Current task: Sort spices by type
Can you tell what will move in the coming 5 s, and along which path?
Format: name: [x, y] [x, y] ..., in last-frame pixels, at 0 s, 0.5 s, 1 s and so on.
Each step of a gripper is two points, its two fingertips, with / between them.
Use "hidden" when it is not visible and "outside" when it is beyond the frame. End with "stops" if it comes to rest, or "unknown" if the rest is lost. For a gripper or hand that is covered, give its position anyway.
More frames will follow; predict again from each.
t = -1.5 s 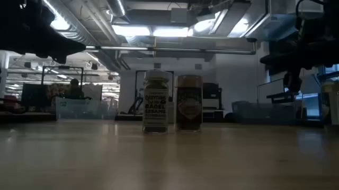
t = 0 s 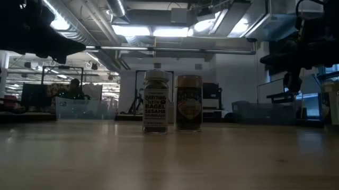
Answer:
robot's left gripper: [85, 49]/[85, 49] [85, 49]/[85, 49] [85, 49]/[85, 49] [86, 47]/[86, 46] [87, 30]/[87, 29] [95, 28]/[95, 28] [122, 21]/[122, 20] [151, 30]/[151, 29] [156, 42]/[158, 31] [166, 43]/[170, 27] [165, 51]/[170, 36]
robot's right gripper: [260, 62]/[260, 63] [260, 62]/[260, 63] [260, 62]/[260, 63] [260, 62]/[260, 63] [263, 59]/[263, 60] [260, 62]/[260, 63] [258, 65]/[258, 66] [262, 39]/[261, 40] [262, 38]/[261, 38] [262, 33]/[262, 33] [246, 28]/[245, 28]

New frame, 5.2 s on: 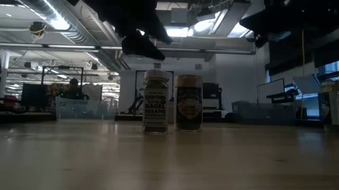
white-label bagel seasoning jar: [156, 102] [156, 102] [156, 102] [156, 102] [148, 84] [133, 63] [118, 60] [107, 68] [104, 79] [105, 93] [105, 102]
robot's left gripper: [164, 59]/[170, 44] [159, 71]/[161, 61] [159, 88]/[161, 82] [163, 87]/[165, 84] [157, 73]/[159, 68] [137, 50]/[140, 46] [118, 49]/[124, 48] [105, 58]/[113, 59] [106, 72]/[114, 73] [102, 89]/[111, 90] [102, 99]/[111, 99]
robot's right gripper: [238, 22]/[238, 22] [230, 25]/[230, 25] stops

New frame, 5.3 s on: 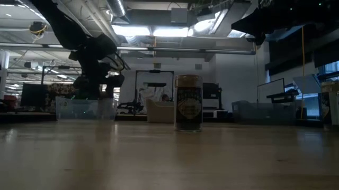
robot's left gripper: [102, 99]/[112, 99] [102, 88]/[113, 88] [118, 60]/[126, 55] [133, 42]/[136, 36] [141, 22]/[138, 14] [143, 12]/outside [103, 7]/outside [40, 12]/outside outside outside outside
robot's right gripper: [231, 28]/[230, 28] [231, 30]/[231, 30] [231, 30]/[231, 30] [231, 30]/[231, 30] [231, 30]/[231, 30] [231, 30]/[231, 30] [231, 30]/[231, 30] [230, 13]/[230, 14] [230, 8]/[230, 8] stops

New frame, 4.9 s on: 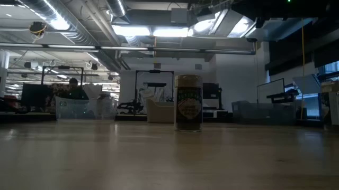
white-label bagel seasoning jar: hidden hidden hidden hidden hidden hidden hidden [43, 82] [87, 77] [101, 70] [101, 70]
robot's left gripper: outside outside outside outside outside outside outside [36, 59]/[26, 55] [91, 61]/[88, 61] [99, 55]/[98, 58] [97, 56]/[98, 59]

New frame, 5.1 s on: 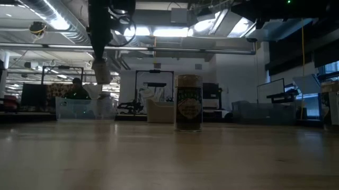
white-label bagel seasoning jar: [101, 70] [96, 78] [96, 87] [96, 96] [95, 106] stops
robot's left gripper: [98, 57]/[99, 60] [93, 67]/[94, 69] [91, 82]/[91, 84] [92, 93]/[93, 96] [92, 93]/[94, 96] [97, 79]/[99, 82] [111, 62]/[114, 62] [137, 40]/[140, 34] [161, 22]/[161, 16] [167, 25]/[166, 21] [140, 19]/[136, 13]
robot's right gripper: [230, 10]/[230, 11] [230, 10]/[230, 11] [230, 10]/[230, 11] [230, 10]/[230, 11] [230, 11]/[230, 11] [230, 11]/[230, 11] [230, 11]/[230, 11] [230, 11]/[230, 11] [224, 20]/[224, 20] [224, 19]/[224, 19] outside/[237, 0]

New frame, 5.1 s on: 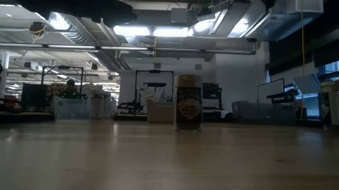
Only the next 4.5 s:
white-label bagel seasoning jar: [337, 105] [337, 105] [337, 105] [337, 105] [337, 105] [336, 104] [336, 103] [336, 104] [336, 105] [321, 93]
robot's right gripper: outside/[241, 0] [270, 7]/[271, 7] [315, 31]/[316, 32] outside outside outside [336, 71]/outside [332, 88]/outside [338, 94]/outside [317, 78]/[326, 81]

